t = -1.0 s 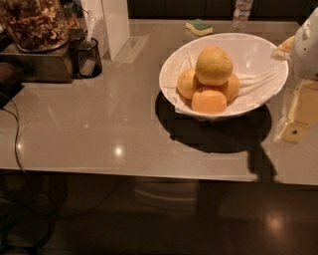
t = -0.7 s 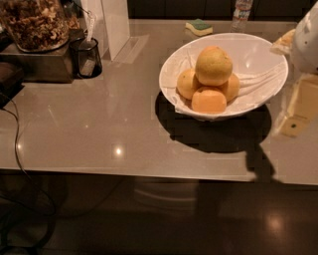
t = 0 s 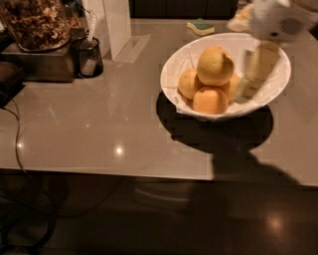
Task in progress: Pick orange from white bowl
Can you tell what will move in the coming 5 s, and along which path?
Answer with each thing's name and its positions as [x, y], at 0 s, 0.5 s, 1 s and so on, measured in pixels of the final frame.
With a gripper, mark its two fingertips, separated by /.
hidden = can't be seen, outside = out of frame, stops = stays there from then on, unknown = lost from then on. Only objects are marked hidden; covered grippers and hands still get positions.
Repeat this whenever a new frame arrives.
large yellowish orange: [214, 67] [214, 67] [214, 67] [214, 67] [214, 67] [214, 66] [213, 65] [213, 64] [214, 63] [220, 65] [227, 71]
robot gripper: [240, 100]/[229, 26] [213, 90]/[204, 29] [211, 88]/[209, 28] [206, 88]/[209, 40] [199, 89]/[205, 50] [198, 82]/[204, 54] [197, 79]/[203, 56] [197, 78]/[203, 55] [198, 76]/[204, 53] [205, 77]/[211, 54] [212, 83]/[218, 59]

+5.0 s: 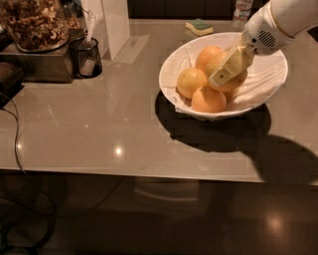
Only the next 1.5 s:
large yellowish orange: [227, 71] [231, 66] [242, 65] [253, 66]
robot gripper: [212, 83]/[218, 59] [216, 79]/[222, 53] [229, 77]/[233, 51] [240, 79]/[244, 52]

